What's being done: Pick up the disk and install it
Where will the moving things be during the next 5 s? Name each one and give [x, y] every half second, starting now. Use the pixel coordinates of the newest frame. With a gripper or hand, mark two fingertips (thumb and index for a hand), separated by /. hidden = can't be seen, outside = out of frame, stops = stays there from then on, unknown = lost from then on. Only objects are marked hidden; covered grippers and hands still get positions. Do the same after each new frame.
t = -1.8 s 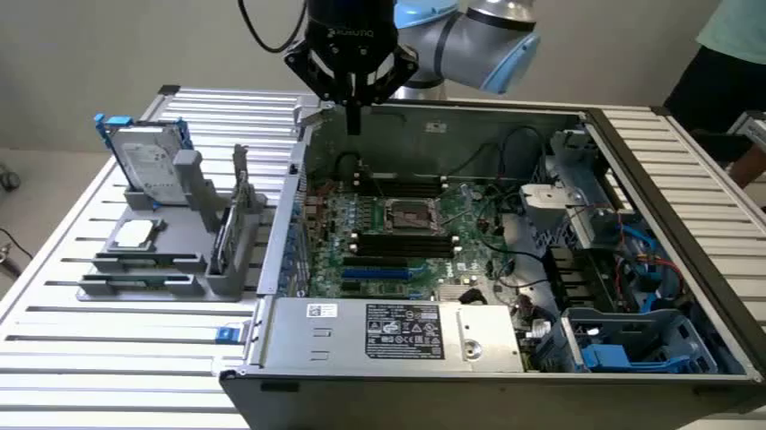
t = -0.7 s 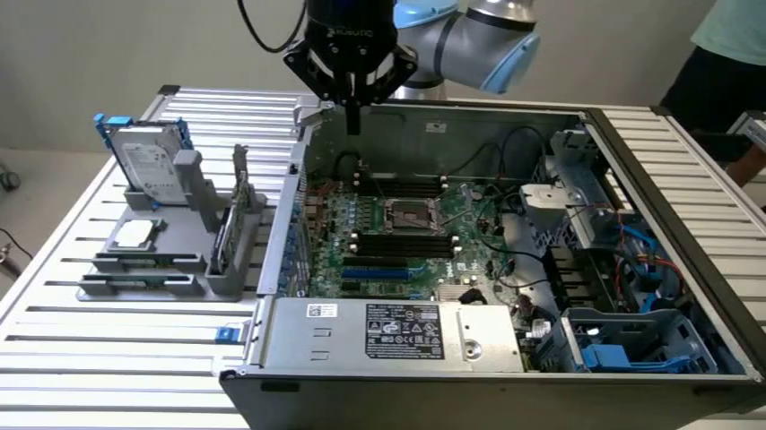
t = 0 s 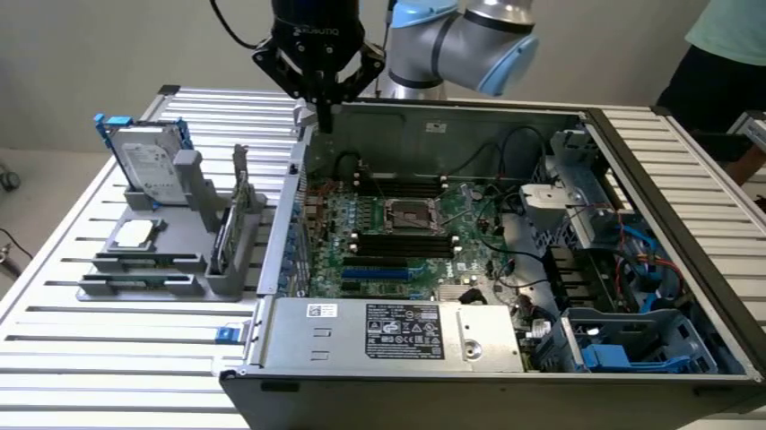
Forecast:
black robot gripper: [323, 131]/[330, 131] [304, 129]/[311, 129] [285, 126]/[292, 126] [267, 121]/[274, 120] [249, 116]/[256, 115] [231, 113]/[239, 112] [214, 110]/[221, 109] [196, 107]/[203, 106] [178, 103]/[186, 102] [161, 102]/[170, 100] [145, 100]/[153, 99]
human hand on the left: outside outside outside outside outside outside outside [693, 69]/[680, 79] [679, 68]/[665, 79] [674, 69]/[661, 79] [674, 69]/[659, 80]

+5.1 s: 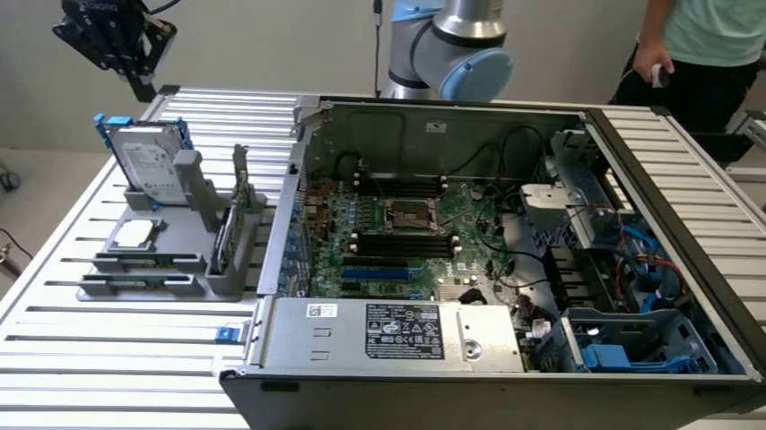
black robot gripper: [141, 100]/[150, 99] [128, 101]/[137, 100] [124, 102]/[133, 100] [123, 101]/[132, 100] [123, 99]/[132, 98] [116, 99]/[124, 97] stops
human hand on the left: [671, 70]/[658, 81] [672, 70]/[659, 81] [676, 68]/[662, 79] [683, 65]/[669, 75] [705, 59]/[691, 70] [731, 48]/[719, 63] [740, 45]/[729, 60] [740, 47]/[728, 61] [727, 53]/[716, 68] [714, 59]/[704, 75] [701, 64]/[692, 83]

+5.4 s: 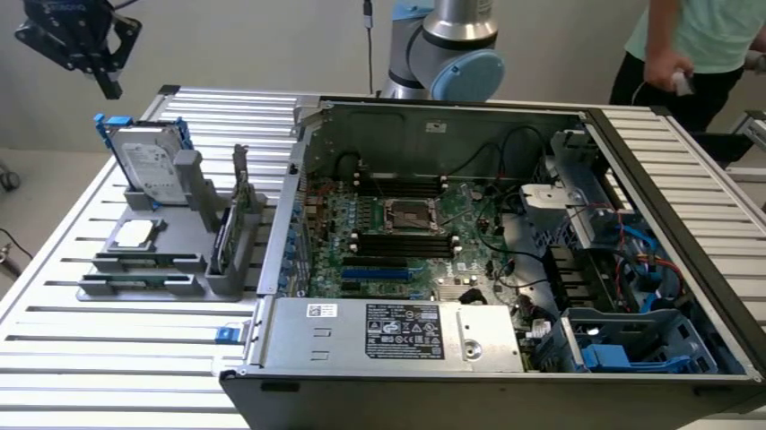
human hand on the left: [691, 69]/[682, 88] [701, 62]/[692, 81] [712, 54]/[703, 74] [722, 47]/[713, 66] [733, 40]/[723, 59] [739, 33]/[730, 53] [744, 27]/[735, 47] [749, 21]/[741, 42] [752, 19]/[745, 39] [755, 17]/[748, 39] [761, 14]/[754, 35]

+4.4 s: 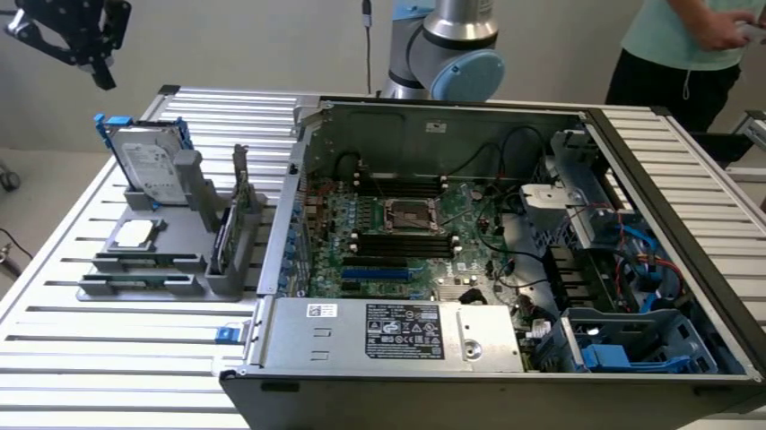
black robot gripper: [104, 90]/[113, 86] [106, 93]/[114, 89] [107, 95]/[115, 92] [107, 98]/[115, 94] [108, 100]/[116, 96] [109, 102]/[116, 99] [108, 105]/[116, 100] [107, 107]/[117, 101] [107, 110]/[117, 102] [104, 118]/[119, 101] [104, 124]/[122, 104]

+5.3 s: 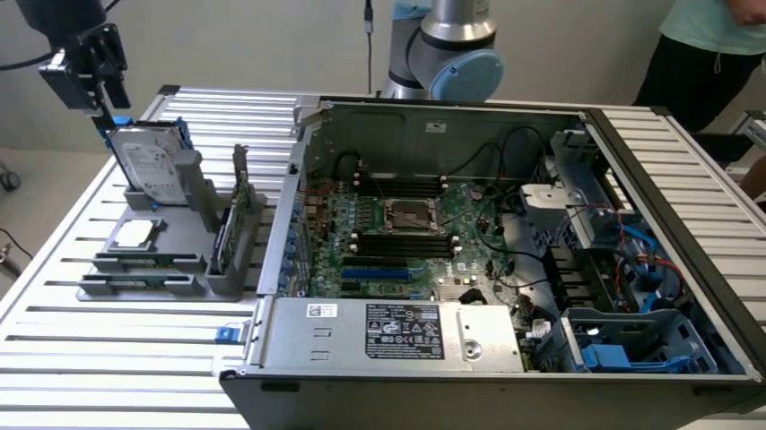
black robot gripper: [105, 128]/[123, 106] [108, 134]/[125, 112] [111, 139]/[126, 117] [114, 144]/[128, 122] [116, 148]/[130, 126] [119, 152]/[132, 129] stops

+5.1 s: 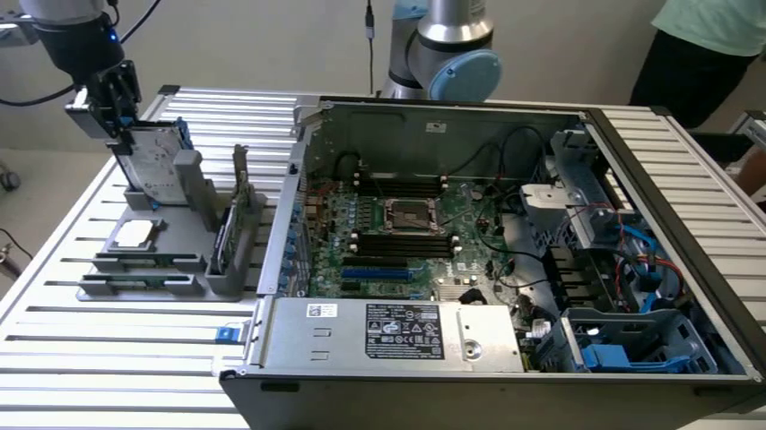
human hand on the left: outside [653, 70]/[662, 74] [646, 59]/[632, 67] [627, 54]/[610, 63] [608, 51]/[595, 61] outside outside outside outside outside outside

